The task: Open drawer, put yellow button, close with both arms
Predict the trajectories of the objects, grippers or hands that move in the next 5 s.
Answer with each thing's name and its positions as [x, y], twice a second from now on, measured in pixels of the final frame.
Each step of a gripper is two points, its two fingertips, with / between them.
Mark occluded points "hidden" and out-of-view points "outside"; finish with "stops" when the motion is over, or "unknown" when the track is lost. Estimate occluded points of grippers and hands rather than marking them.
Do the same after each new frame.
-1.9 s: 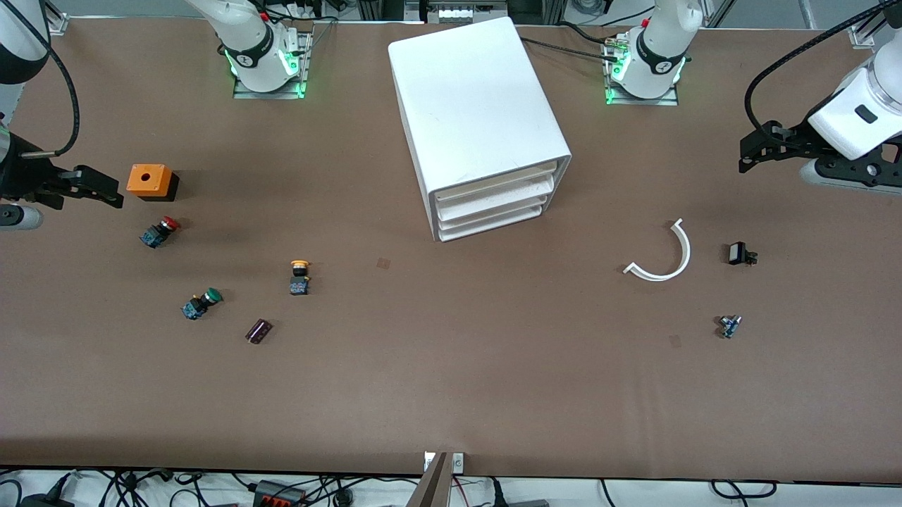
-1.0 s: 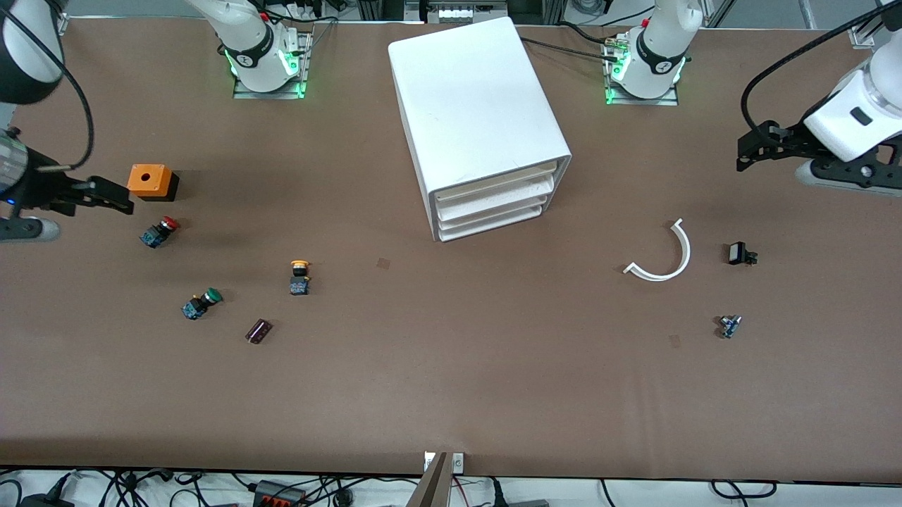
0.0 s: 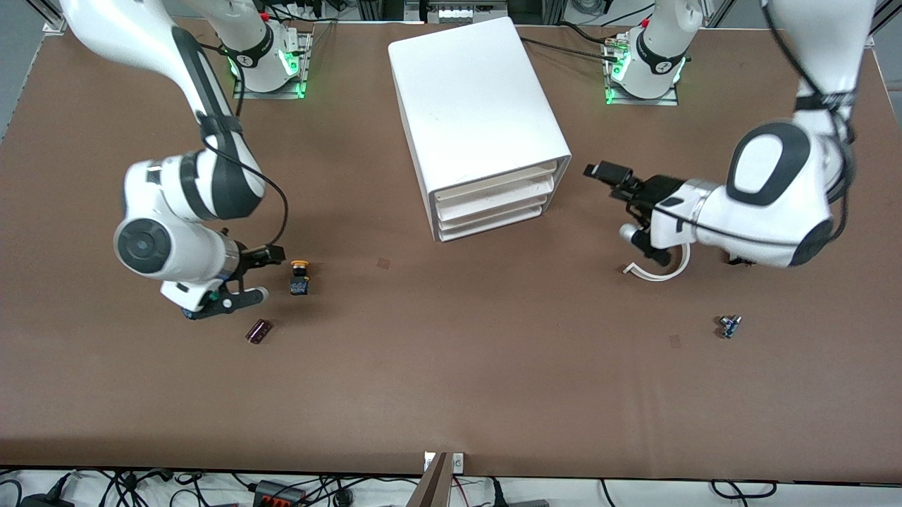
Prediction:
yellow push button: [299, 277] [299, 277] [299, 277] [299, 277] [294, 288] [288, 302] [354, 283] [429, 253] [480, 230] [502, 219] [502, 213]
white drawer: [482, 124] [482, 124] [482, 124] [482, 124] [485, 136] [495, 167] [498, 176] stops
robot's left gripper: [586, 171]/[610, 192] [551, 183]/[556, 206] [538, 176]/[538, 192] [526, 173]/[526, 177] [527, 176]/[526, 180] [545, 220]/[545, 224] [551, 230]/[551, 236] [581, 238]/[588, 254] [615, 236]/[643, 245] [662, 246]/[706, 254] [669, 256]/[715, 263]
robot's right gripper: [234, 271]/[275, 261] [262, 282]/[300, 273] [272, 279]/[306, 271] [278, 277]/[304, 271] [284, 281]/[299, 278] [280, 299]/[296, 295] [333, 285]/[350, 277] [417, 252]/[435, 242] [476, 227]/[493, 218] [488, 221]/[504, 213] [486, 213]/[509, 202]

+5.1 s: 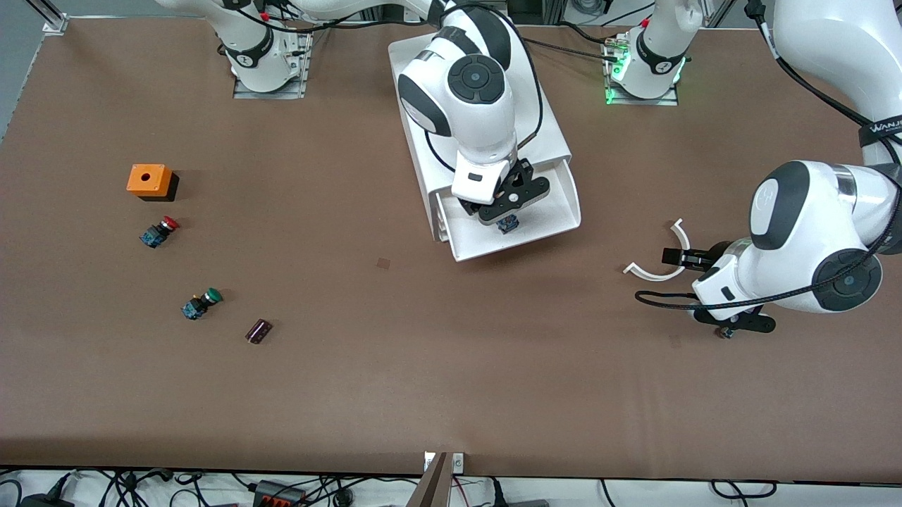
white drawer: [499, 179] [499, 179] [499, 179] [499, 178] [495, 166] [485, 132] [483, 128] stops
robot's left gripper: [669, 256]/[715, 263] [663, 267]/[710, 267] [601, 288]/[644, 279] [525, 273]/[567, 264] [495, 245]/[536, 238] [481, 209]/[522, 205] [479, 201]/[520, 198] [530, 228]/[574, 220] [638, 239]/[688, 239] [729, 197]/[786, 202] [739, 185]/[795, 188]
robot's right gripper: [484, 214]/[512, 200] [458, 227]/[504, 211] [315, 262]/[366, 255] [187, 271]/[241, 266] [88, 266]/[144, 264] [19, 242]/[78, 245] [22, 224]/[79, 228] [47, 189]/[102, 192] stops

